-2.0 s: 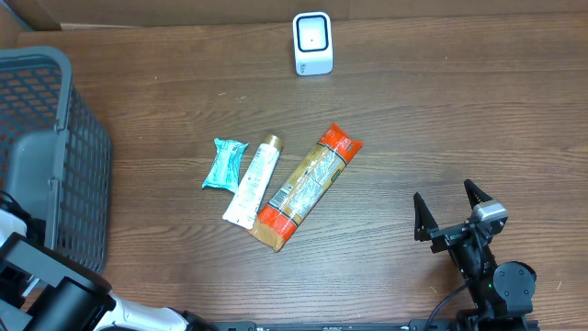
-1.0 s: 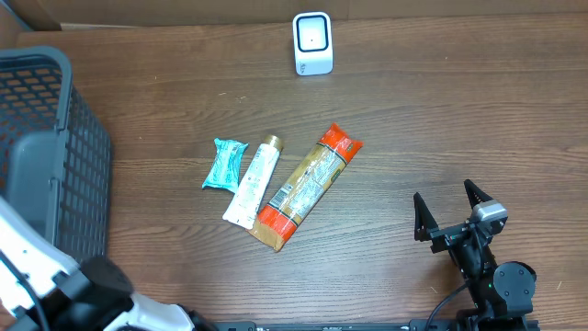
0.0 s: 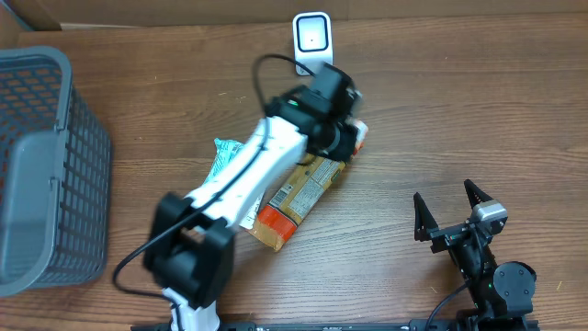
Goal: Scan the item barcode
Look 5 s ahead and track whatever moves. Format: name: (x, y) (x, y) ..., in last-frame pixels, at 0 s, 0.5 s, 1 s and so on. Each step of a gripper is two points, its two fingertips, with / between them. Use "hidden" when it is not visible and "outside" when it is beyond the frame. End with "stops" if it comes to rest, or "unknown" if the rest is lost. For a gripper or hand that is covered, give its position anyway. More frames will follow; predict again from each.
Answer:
small orange packet: (356, 136) (364, 175) stops
robot's left gripper: (349, 146)/(350, 146) (346, 165)/(385, 177) (324, 138)/(368, 147) (165, 83)/(217, 77) (110, 92)/(161, 86) (103, 99)/(157, 94) (104, 125)/(162, 124) (114, 145)/(167, 140) (127, 141)/(176, 136) (126, 139)/(177, 139) (118, 186)/(170, 175)

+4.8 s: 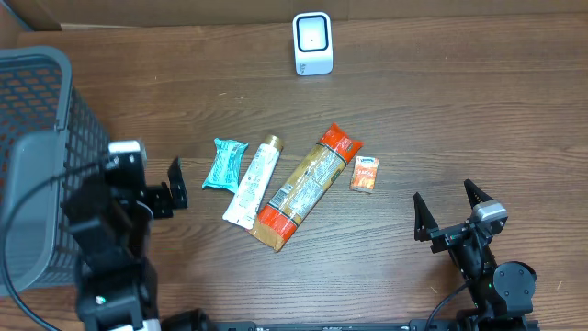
robot's left gripper: (116, 165)/(171, 160) (119, 198)/(168, 183) (133, 174)/(183, 170) (142, 186)/(191, 183) (149, 197)/(196, 194) stops
robot's right gripper: (413, 198)/(462, 184) (413, 198)/(462, 184) (413, 198)/(462, 184) (413, 198)/(462, 184) (413, 198)/(462, 184) (413, 198)/(462, 184) (413, 198)/(462, 184) (405, 203)/(451, 185) (386, 198)/(424, 177) (364, 156)/(392, 151) (363, 168)/(388, 172)

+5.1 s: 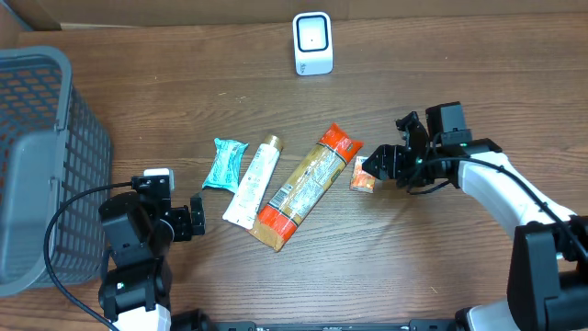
small orange packet: (365, 174) (365, 174) (363, 174) (366, 163) (369, 148) (353, 85) (335, 41) (326, 34) (319, 35) (318, 35) hidden
robot's right gripper: (362, 169)/(386, 172) (356, 181)/(375, 183) (365, 181)/(367, 181) (367, 172)/(367, 172) (372, 162)/(372, 162) (355, 96)/(355, 96) (339, 43)/(339, 43) (338, 25)/(338, 25) (330, 44)/(330, 44) (330, 44)/(330, 44) (331, 58)/(331, 58)

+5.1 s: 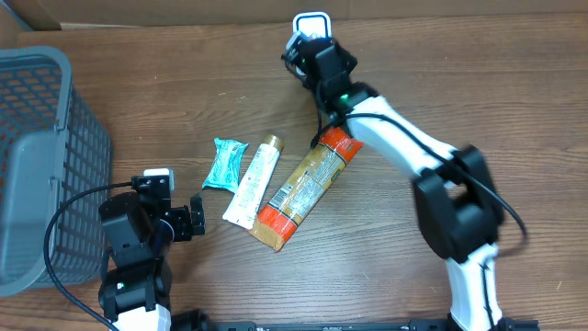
small orange packet: hidden hidden (469, 153) (475, 179) stops
spaghetti pack with red ends: (306, 187) (306, 187) (306, 187) (306, 187) (306, 187) (306, 187) (306, 187) (306, 187) (312, 191) (321, 199) (331, 205)
robot's right gripper: (331, 57)/(331, 57) (424, 87)/(424, 87) (477, 172)/(477, 173) (472, 185)/(487, 202) (440, 140)/(466, 158) (355, 136)/(386, 151) (320, 149)/(351, 158) (322, 166)/(349, 184) (309, 181)/(329, 196) (311, 183)/(313, 184) (346, 190)/(348, 190)

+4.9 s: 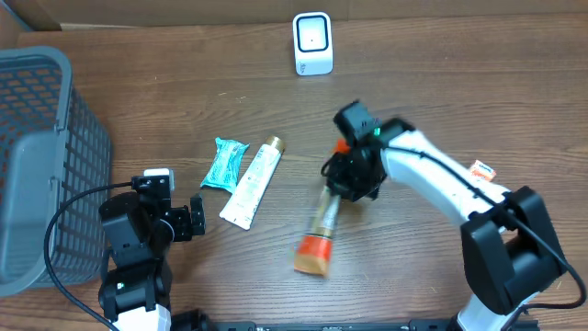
spaghetti pack with red ends: (329, 205) (339, 203) (349, 202) (358, 200) (361, 200) (351, 205) (368, 205) (379, 205) (374, 204) stops
robot's right gripper: (335, 194)/(337, 195) (362, 183)/(363, 183) (327, 191)/(351, 186) (338, 185)/(373, 181) (349, 175)/(380, 176) (348, 189)/(352, 190) (369, 180)/(375, 180) (375, 189)/(383, 188) (350, 193)/(376, 187) (340, 171)/(368, 165) (369, 158)/(398, 156)

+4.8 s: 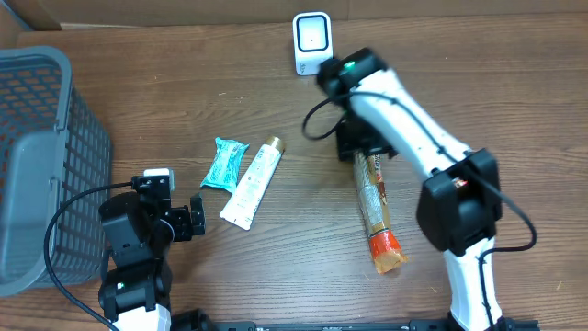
spaghetti pack with red ends: (374, 201) (375, 201) (375, 200) (376, 200) (378, 202) (371, 187) (380, 159) (390, 149) (394, 150) (397, 151) (383, 128)
robot's right gripper: (358, 164)/(390, 159) (363, 157)/(387, 156) (365, 172)/(400, 170) (358, 191)/(387, 189) (368, 201)/(374, 201) (355, 180)/(360, 180) (379, 153)/(382, 153) (383, 145)/(385, 146) (387, 150)/(389, 150) (389, 154)/(391, 154) (385, 149)/(387, 149)

